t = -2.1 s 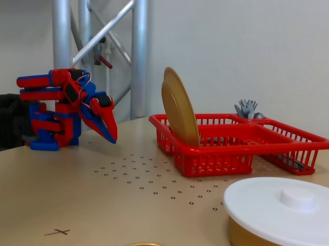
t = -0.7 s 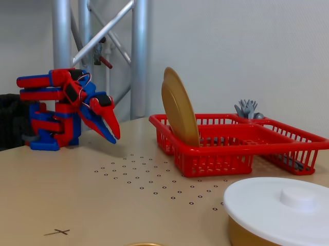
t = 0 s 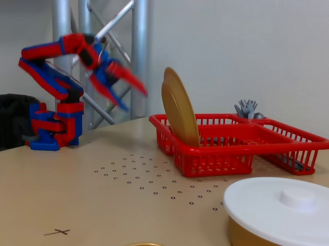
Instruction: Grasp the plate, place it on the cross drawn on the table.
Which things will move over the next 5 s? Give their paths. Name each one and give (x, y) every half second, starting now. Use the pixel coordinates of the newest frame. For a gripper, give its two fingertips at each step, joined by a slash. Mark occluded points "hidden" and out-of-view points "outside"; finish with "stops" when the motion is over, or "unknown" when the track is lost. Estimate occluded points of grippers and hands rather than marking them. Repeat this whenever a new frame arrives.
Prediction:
gold plate: (180, 110) (180, 110) (180, 110) (180, 110) (180, 110) (181, 110) (182, 110) (183, 111) (186, 103) (188, 92) (168, 94)
gripper: (130, 110)/(144, 100) (138, 90)/(153, 78) (145, 92)/(163, 80) (147, 97)/(167, 85) (157, 110)/(178, 99) (165, 110)/(179, 102) (165, 110)/(176, 104) (162, 110)/(163, 109) (165, 104)/(165, 104) (170, 87)/(170, 86) (159, 72)/(160, 72)

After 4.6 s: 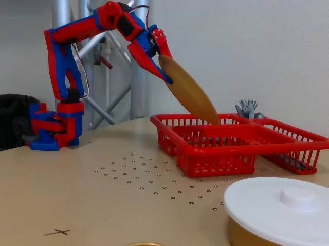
gold plate: (189, 90) (163, 95) (137, 99) (108, 115) (73, 171) (68, 193) (62, 214) (65, 222) (72, 229) stops
gripper: (169, 87)/(169, 86) (157, 65)/(157, 65) (126, 67)/(126, 66) (82, 101)/(82, 100) (50, 145)/(50, 145) (41, 177)/(41, 177) (26, 211)/(35, 208) (23, 220)/(43, 214) (26, 190)/(46, 183) (67, 148)/(74, 144) (131, 113)/(131, 113)

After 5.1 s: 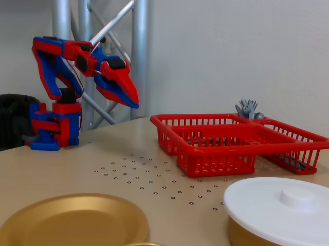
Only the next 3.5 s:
gripper: (134, 107)/(134, 107) (123, 123)/(123, 122) (122, 127)/(122, 127) (112, 141)/(112, 141) (107, 145)/(107, 145) stops

